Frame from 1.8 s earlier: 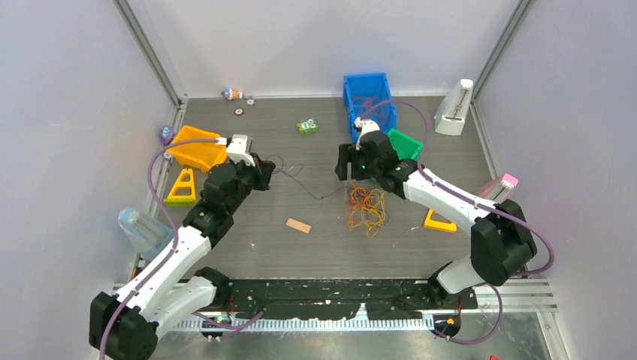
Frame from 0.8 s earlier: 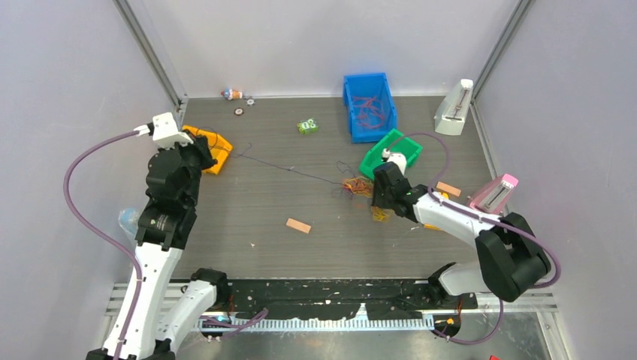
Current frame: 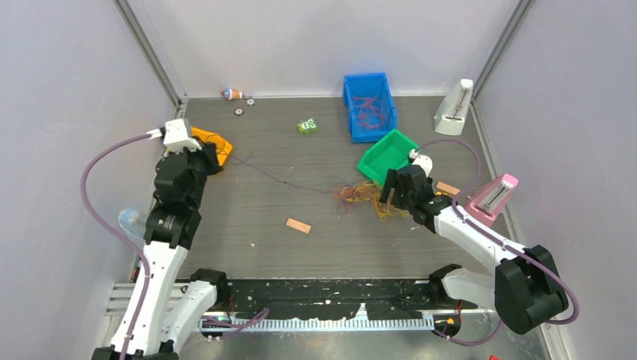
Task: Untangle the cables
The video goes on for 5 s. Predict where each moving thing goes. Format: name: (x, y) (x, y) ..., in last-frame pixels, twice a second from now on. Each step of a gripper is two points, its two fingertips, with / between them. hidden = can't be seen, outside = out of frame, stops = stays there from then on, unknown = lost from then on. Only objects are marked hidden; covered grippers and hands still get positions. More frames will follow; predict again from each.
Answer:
purple cable: (303, 183) (308, 194) (313, 203) (313, 206) (313, 206) (314, 206) (312, 206) (310, 207) (310, 206) (312, 198) (314, 196)
yellow cable: (377, 200) (373, 202) (369, 204) (369, 205) (367, 209) (354, 216) (343, 216) (338, 211) (336, 198) (317, 182) (308, 189)
yellow cable: (382, 202) (377, 204) (373, 206) (373, 207) (371, 211) (356, 219) (345, 220) (340, 217) (341, 210) (344, 195) (353, 197)
orange cable: (351, 195) (349, 197) (348, 198) (349, 200) (349, 205) (344, 211) (340, 208) (335, 206) (340, 204) (345, 191) (360, 191)
robot's left gripper: (214, 143)/(215, 143) (284, 162)/(303, 170) (315, 184)/(331, 195) (341, 191)/(351, 199) (344, 204)/(345, 205) (339, 200)/(340, 200) (339, 192)/(340, 192) (335, 180)/(335, 180) (327, 159)/(327, 159) (237, 136)/(238, 136) (180, 148)/(180, 148)
robot's right gripper: (384, 193)/(408, 199) (370, 179)/(396, 184) (372, 162)/(396, 169) (364, 172)/(387, 175) (358, 185)/(379, 185) (340, 202)/(354, 199) (334, 204)/(345, 201) (339, 200)/(357, 198) (344, 206)/(353, 205) (381, 193)/(383, 193) (418, 192)/(419, 193)

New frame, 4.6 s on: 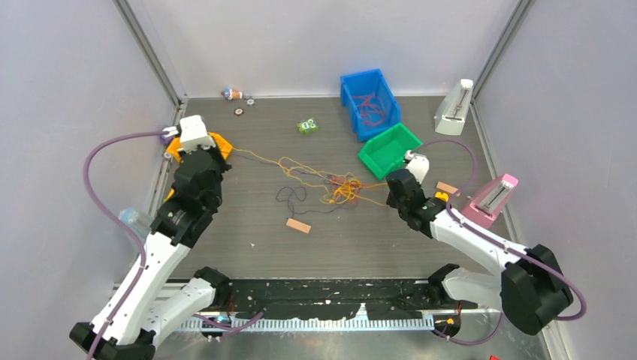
purple cable: (313, 195) (315, 196) (316, 199) (318, 202) (320, 205) (320, 206) (320, 206) (318, 204) (305, 197) stops
yellow cable: (310, 178) (308, 194) (319, 204) (329, 208) (335, 204) (338, 204) (339, 211) (337, 204) (312, 186) (302, 182) (301, 182)
yellow cable: (344, 190) (356, 200) (353, 202) (348, 205) (344, 208) (344, 209) (348, 212) (348, 216) (338, 219) (332, 221) (331, 221)
orange cable: (345, 187) (366, 193) (361, 201) (357, 208) (354, 212) (352, 212) (353, 213) (352, 213) stops
robot's left gripper: (211, 143)/(211, 142) (174, 151)/(175, 150) (202, 147)/(204, 146) (274, 154)/(298, 164) (324, 163)/(342, 189) (348, 179)/(357, 196) (351, 167)/(352, 168) (337, 154)/(337, 155) (277, 113)/(278, 113) (247, 112)/(249, 112) (245, 114)/(246, 114)
robot's right gripper: (396, 192)/(397, 192) (426, 194)/(427, 194) (415, 191)/(416, 192) (368, 173)/(369, 173) (356, 157)/(356, 156) (352, 151)/(353, 150) (355, 170)/(377, 164) (353, 201)/(372, 195) (339, 219)/(352, 212) (333, 206)/(352, 196) (323, 207)/(341, 194)

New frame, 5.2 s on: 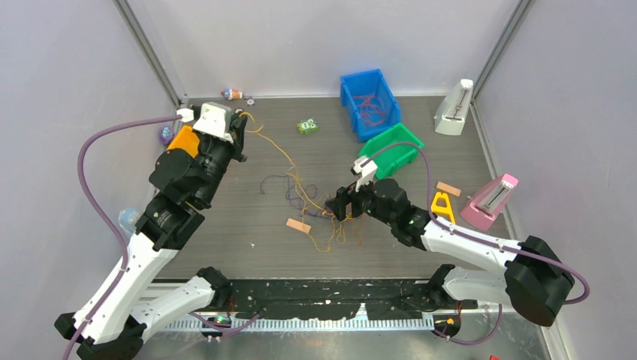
yellow cable: (301, 182) (301, 182) (303, 188) (307, 193) (316, 195) (323, 196) (327, 194) (329, 194) (328, 191) (325, 187) (322, 186)
yellow cable: (331, 221) (329, 221) (326, 221) (324, 217) (328, 213) (333, 209) (333, 206) (333, 205) (333, 203) (330, 200) (326, 200)
orange cable: (348, 216) (347, 217) (342, 220) (342, 222) (345, 221) (348, 219) (349, 215) (350, 211) (350, 208) (348, 205) (343, 203)
robot's left gripper: (245, 114)/(246, 114) (246, 114)/(247, 115) (252, 139)/(253, 139) (264, 141)/(265, 141) (268, 134)/(294, 129) (262, 145)/(288, 144) (296, 163)/(317, 176) (319, 168)/(335, 183) (342, 180)/(342, 180) (334, 172)/(334, 172) (329, 175)/(330, 175)
robot's right gripper: (327, 202)/(345, 190) (318, 215)/(330, 204) (318, 195)/(319, 194) (318, 189)/(319, 188) (334, 173)/(335, 172) (334, 173)/(335, 173) (332, 168)/(333, 168) (331, 163)/(332, 163) (328, 164)/(338, 162) (355, 188)/(374, 185) (343, 206)/(357, 201)

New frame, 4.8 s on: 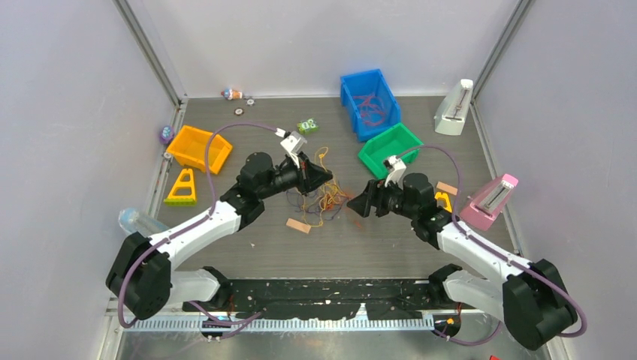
purple cable: (311, 201) (310, 201) (310, 201) (307, 199) (305, 196) (310, 198) (313, 199) (313, 199) (313, 198) (324, 196) (329, 198)
yellow cable: (322, 186) (320, 185) (320, 185) (318, 182) (316, 180) (323, 189) (327, 195) (327, 194) (325, 185) (313, 147) (265, 132)
yellow cable: (327, 200) (322, 200) (322, 200) (322, 198) (335, 204) (340, 207) (343, 209) (344, 208) (346, 202) (356, 202) (355, 206)
orange cable: (344, 203) (338, 203) (338, 203) (340, 207) (349, 210) (355, 210) (359, 211) (359, 211) (360, 211) (370, 207) (371, 207)
robot's left gripper: (331, 174)/(332, 174) (328, 173)/(329, 173) (329, 172)/(329, 172) (326, 169)/(327, 169) (266, 131)/(266, 131) (282, 136)/(298, 136) (320, 175)/(338, 176) (338, 183)/(339, 183) (324, 165)/(325, 164) (275, 88)/(276, 87) (210, 51)/(211, 51)
robot's right gripper: (348, 203)/(363, 199) (336, 206)/(349, 198) (334, 202)/(347, 194) (330, 188)/(331, 187) (366, 194)/(368, 194) (362, 200)/(380, 200) (366, 191)/(388, 191) (356, 202)/(374, 201) (367, 199)/(368, 199) (392, 193)/(393, 193) (398, 192)/(400, 193)

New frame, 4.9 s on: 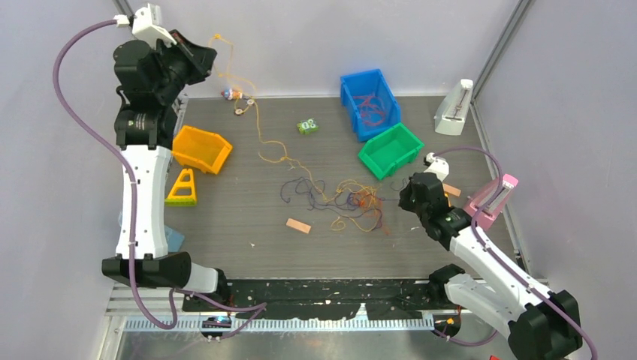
yellow cable: (266, 132) (259, 126) (259, 126) (242, 113) (198, 98) (207, 109) (190, 105) (187, 128) (193, 142) (198, 148) (198, 148)
robot's left gripper: (215, 50)/(216, 50) (192, 50)/(193, 49) (194, 49)/(195, 49) (168, 52)/(168, 52) (166, 62)/(167, 62) (168, 68)/(169, 68) (165, 71)/(165, 71) (169, 106)/(169, 106) (169, 127)/(170, 126) (163, 126)/(164, 126) (168, 127)/(169, 126)
robot's right gripper: (402, 193)/(404, 193) (359, 193)/(384, 192) (300, 172)/(320, 163) (335, 186)/(335, 186) (365, 195)/(366, 195) (358, 195)/(358, 195) stops

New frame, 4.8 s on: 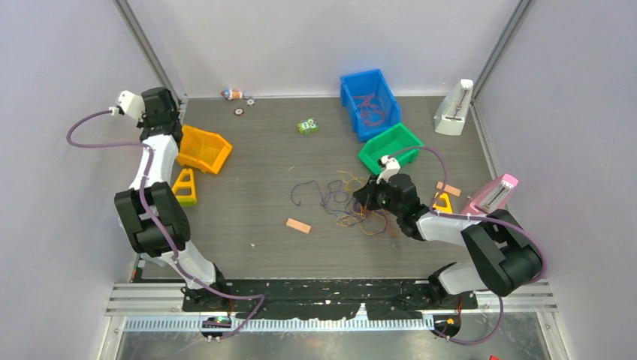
purple cable: (334, 199) (334, 199) (334, 199) (334, 199) (337, 199) (341, 202) (347, 206) (353, 210) (351, 210) (342, 207) (328, 209)
yellow cable: (357, 204) (357, 204) (357, 204) (357, 204) (357, 200) (355, 193) (354, 187) (352, 181) (351, 179) (348, 198) (333, 192)
orange cable: (376, 213) (376, 213) (376, 213) (376, 213) (377, 212) (376, 210) (371, 208) (367, 206) (365, 205) (357, 203) (341, 207)
robot's left gripper: (164, 120)/(165, 119) (175, 138)/(175, 138) (178, 145)/(179, 144) (178, 151)/(183, 142) (232, 143)/(253, 129) (286, 168)/(307, 174) (314, 173)/(331, 189) (327, 170)/(343, 188) (352, 167)/(363, 184) (344, 156)/(344, 156) (326, 155)/(326, 156)
robot's right gripper: (354, 194)/(355, 194) (354, 194)/(355, 194) (354, 194)/(355, 194) (355, 193)/(355, 193) (352, 189)/(353, 189) (350, 180)/(351, 179) (344, 159)/(345, 158) (332, 128)/(332, 127) (328, 120)/(328, 120) (334, 151)/(356, 143) (339, 203)/(358, 195)

